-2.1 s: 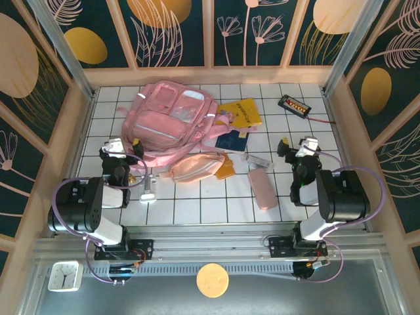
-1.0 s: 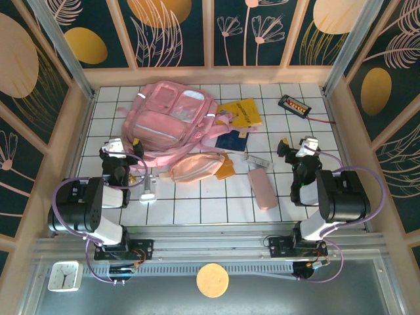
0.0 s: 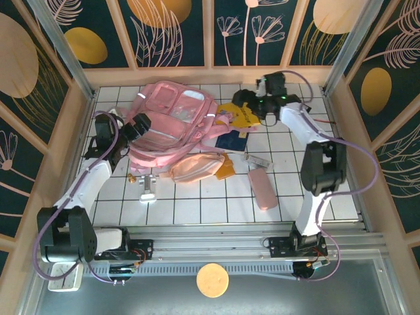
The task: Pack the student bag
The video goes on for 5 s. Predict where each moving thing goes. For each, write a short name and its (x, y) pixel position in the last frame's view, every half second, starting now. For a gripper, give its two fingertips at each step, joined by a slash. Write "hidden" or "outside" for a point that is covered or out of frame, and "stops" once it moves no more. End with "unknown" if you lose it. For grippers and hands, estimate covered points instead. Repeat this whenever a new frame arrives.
pink backpack: (169, 123) (169, 123) (169, 123) (169, 123) (169, 123) (173, 122) (177, 119) (181, 117) (182, 118) (184, 118) (187, 118)
robot's left gripper: (129, 131)/(145, 119) (154, 121)/(175, 115) (150, 138)/(172, 143) (144, 136)/(167, 142) (143, 139)/(166, 145) (150, 137)/(171, 149) (151, 138)/(168, 150) (169, 146)/(169, 146) (171, 143)/(172, 143) (175, 137)/(175, 137) (180, 135)/(180, 135)
robot's right gripper: (235, 102)/(250, 110) (210, 110)/(223, 118) (201, 134)/(214, 141) (192, 136)/(201, 142) (196, 140)/(199, 142) (193, 129)/(193, 129) (202, 117)/(202, 117) (208, 115)/(217, 122) (210, 122)/(219, 126) (214, 131)/(220, 131) (224, 118)/(226, 119)

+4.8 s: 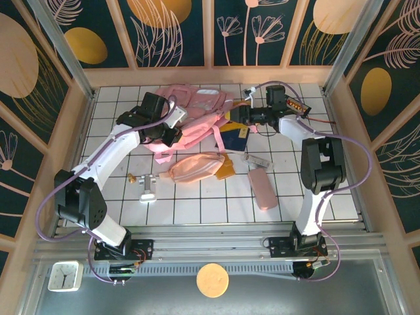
pink backpack: (186, 118) (188, 119) (188, 119) (188, 119) (187, 119) (187, 119) (187, 119) (187, 119) (189, 121) (178, 124) (177, 123)
robot's left gripper: (179, 135)/(179, 135) (181, 134)/(182, 134) (183, 134)/(183, 134) (183, 134)/(183, 134) (183, 135)/(183, 136) (182, 136)/(182, 136) (181, 136)/(181, 137) (181, 136)/(181, 137) (189, 139)/(189, 139) (189, 135)/(202, 142) (169, 138)/(186, 146)
robot's right gripper: (225, 117)/(229, 118) (222, 117)/(224, 119) (220, 117)/(223, 121) (217, 116)/(219, 121) (221, 116)/(224, 121) (213, 121)/(221, 120) (216, 119)/(221, 117) (219, 124)/(219, 124) (212, 128)/(212, 128) (206, 127)/(206, 127) (217, 125)/(217, 125)

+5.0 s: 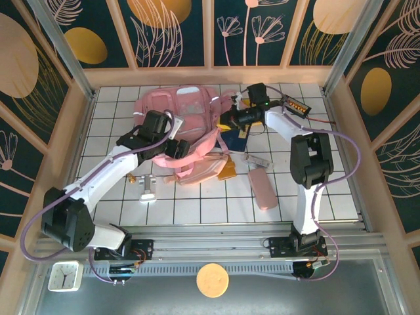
pink backpack: (177, 123) (177, 125) (177, 125) (177, 125) (179, 125) (181, 124) (183, 123) (184, 125) (185, 128) stops
peach pencil pouch: (200, 169) (200, 169) (200, 169) (200, 169) (203, 170) (205, 171) (207, 172) (207, 173) stops
robot's left gripper: (169, 138)/(186, 146) (174, 149)/(187, 159) (170, 152)/(184, 162) (170, 153)/(183, 163) (169, 153)/(182, 163) (170, 156)/(175, 159) (183, 155)/(184, 156) (185, 154)/(185, 154) (185, 156)/(185, 157) (182, 157)/(187, 160) (181, 152)/(191, 157)
robot's right gripper: (217, 125)/(217, 125) (226, 134)/(226, 134) (219, 137)/(225, 130) (214, 138)/(218, 130) (215, 131)/(215, 131) (217, 133)/(217, 133) (214, 138)/(214, 138) (218, 142)/(218, 142) (210, 148)/(210, 148) (206, 145)/(216, 151) (221, 132)/(231, 139)

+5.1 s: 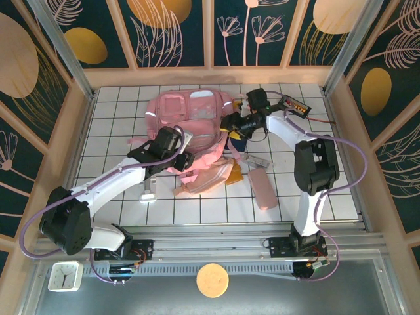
pink backpack: (186, 129) (186, 129) (186, 129) (186, 128) (184, 123) (182, 120) (178, 119) (175, 116) (185, 116) (195, 116) (197, 120)
robot's left gripper: (181, 152)/(191, 157) (181, 152)/(191, 157) (181, 152)/(191, 157) (180, 155)/(190, 160) (189, 140)/(204, 144) (188, 137)/(199, 129) (188, 136)/(198, 128) (192, 132)/(194, 131) (189, 136)/(190, 136) (182, 156)/(182, 156) (182, 154)/(187, 150)
robot's right gripper: (221, 129)/(230, 135) (219, 129)/(226, 133) (218, 130)/(224, 134) (218, 131)/(219, 132) (212, 115)/(212, 115) (200, 102)/(200, 102) (190, 104)/(190, 104) (184, 105)/(184, 105) (200, 105)/(200, 106) (219, 98)/(220, 98) (218, 91)/(223, 98)

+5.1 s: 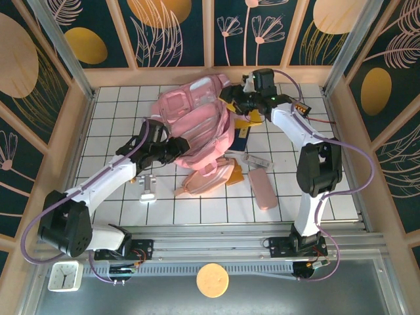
robot's left gripper: (183, 151)/(188, 147) (187, 132)/(197, 129) (189, 143)/(202, 140) (208, 150)/(220, 148) (210, 149)/(221, 150) (211, 153)/(217, 154) (212, 154)/(213, 154) (210, 153)/(210, 153) (173, 166)/(173, 166) (158, 159)/(158, 159) (146, 153)/(146, 153)
robot's right gripper: (219, 97)/(226, 104) (221, 117)/(229, 122) (224, 134)/(233, 139) (224, 138)/(231, 142) (223, 141)/(229, 144) (223, 141)/(228, 145) (223, 141)/(229, 145) (227, 142)/(227, 142) (236, 134)/(236, 134) (234, 125)/(234, 125) (227, 118)/(227, 118)

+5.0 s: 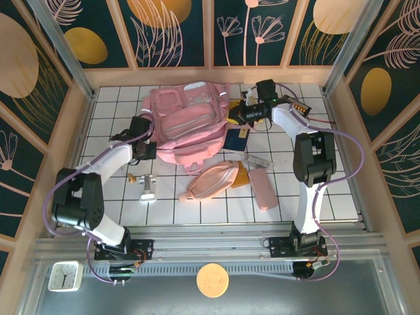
pink backpack: (188, 123) (192, 119) (198, 117) (186, 125) (183, 127) (185, 126) (182, 127) (176, 130) (170, 133) stops
robot's left gripper: (146, 153)/(146, 153) (143, 151)/(143, 151) (135, 115)/(162, 118) (166, 108)/(188, 114) (172, 107)/(173, 108) (182, 99)/(183, 99) (177, 106)/(179, 107) (171, 112)/(173, 112) (173, 113)/(175, 113) (174, 114)/(175, 114) (174, 116)/(176, 116)
robot's right gripper: (227, 118)/(227, 118) (217, 93)/(217, 93) (203, 75)/(203, 75) (189, 88)/(189, 88) (197, 89)/(204, 99) (210, 129)/(224, 134) (210, 142)/(218, 144) (256, 116)/(267, 124) (259, 122)/(266, 134) (255, 112)/(260, 123) (254, 117)/(254, 117)

